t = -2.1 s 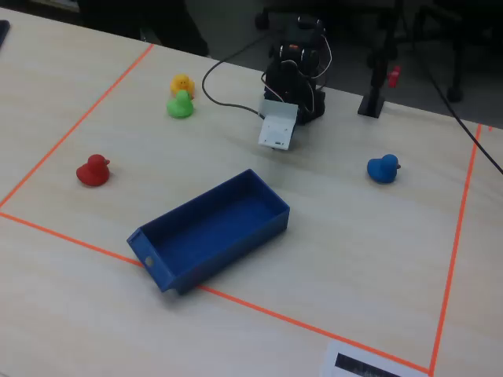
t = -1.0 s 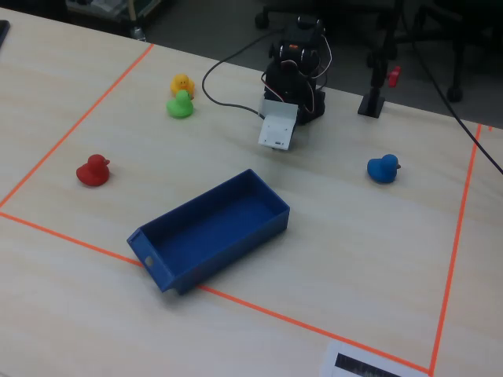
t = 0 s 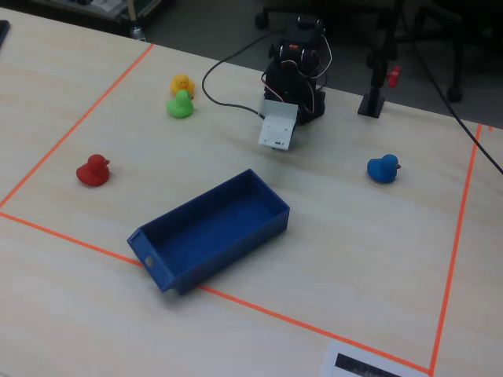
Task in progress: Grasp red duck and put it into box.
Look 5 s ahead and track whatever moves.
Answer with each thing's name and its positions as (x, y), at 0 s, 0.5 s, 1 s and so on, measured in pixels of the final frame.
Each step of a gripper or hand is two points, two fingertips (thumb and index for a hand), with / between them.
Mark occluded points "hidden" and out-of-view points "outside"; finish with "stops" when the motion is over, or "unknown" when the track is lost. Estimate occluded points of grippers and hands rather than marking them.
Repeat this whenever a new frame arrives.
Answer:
red rubber duck: (94, 171) (94, 171) (94, 171) (94, 171) (94, 171) (94, 171) (94, 171) (94, 171) (94, 171) (102, 168) (124, 159)
human hand: outside outside outside outside outside outside outside (480, 216)/(494, 225) (482, 229)/(496, 237) (483, 236)/(498, 244) outside
gripper: (276, 149)/(276, 149) (276, 149)/(276, 149) (275, 150)/(275, 150) (245, 149)/(246, 149) (165, 130)/(165, 130) (83, 127)/(88, 136) (71, 152)/(78, 169) (72, 157)/(78, 174) (77, 164)/(84, 181) (81, 169)/(88, 184) (84, 171)/(86, 175)

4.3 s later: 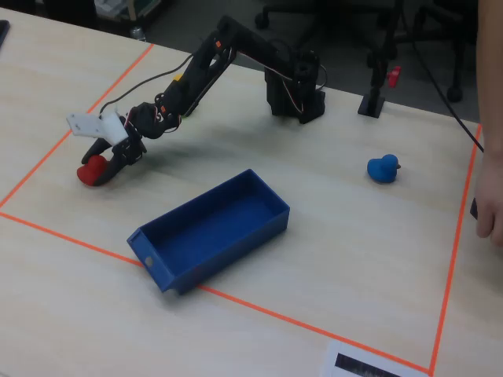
red rubber duck: (94, 171) (115, 163) (136, 154) (158, 146) (207, 174) (229, 198) (233, 218) (238, 206) (240, 202) stops
gripper: (79, 167)/(86, 184) (84, 171)/(86, 175) (81, 160)/(82, 163) (143, 151)/(146, 153) (209, 177)/(213, 179) (213, 212)/(217, 214) (213, 222)/(222, 226) (199, 210)/(213, 216) (224, 144)/(224, 144) (265, 138)/(265, 138) (272, 145)/(272, 145)

